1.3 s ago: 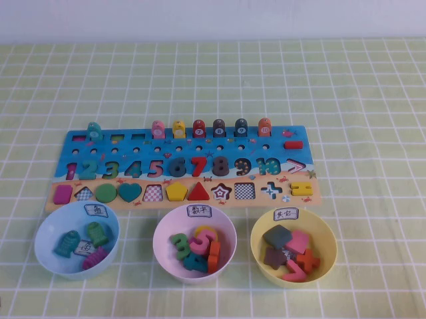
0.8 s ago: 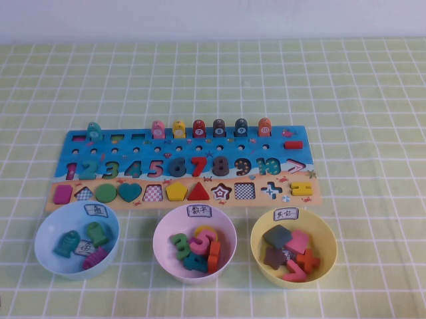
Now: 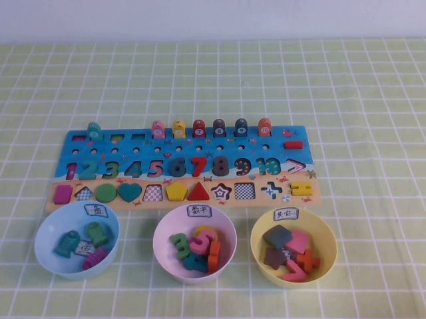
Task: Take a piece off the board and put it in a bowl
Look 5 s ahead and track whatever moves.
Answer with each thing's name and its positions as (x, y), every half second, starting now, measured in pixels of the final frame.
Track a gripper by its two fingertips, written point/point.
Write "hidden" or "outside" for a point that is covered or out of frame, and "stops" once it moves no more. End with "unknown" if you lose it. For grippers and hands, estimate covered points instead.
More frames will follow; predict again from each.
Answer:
robot's left gripper: outside outside outside (23, 198)/(23, 198) (67, 148)/(67, 148) (89, 165)/(95, 167) (74, 148)/(100, 156) (67, 163)/(92, 168) (76, 172)/(99, 176) (83, 172)/(94, 174) (77, 163)/(89, 165)

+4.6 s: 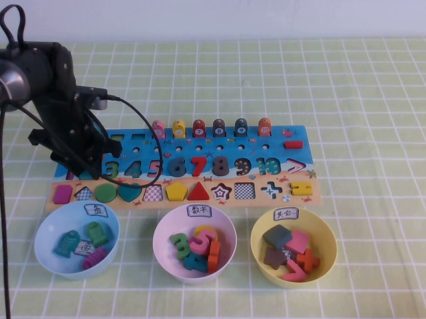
teal number 2 piece: (88, 170) hidden hidden hidden hidden (187, 233) stops
robot's left gripper: (83, 172)/(94, 174) (72, 155)/(84, 157) (121, 152)/(133, 157) (225, 232)/(234, 244) (183, 213)/(193, 223) (184, 223)/(197, 236) (188, 167)/(193, 171) (106, 136)/(106, 136) (58, 232)/(59, 232) (37, 245)/(37, 245) (4, 242)/(4, 243)

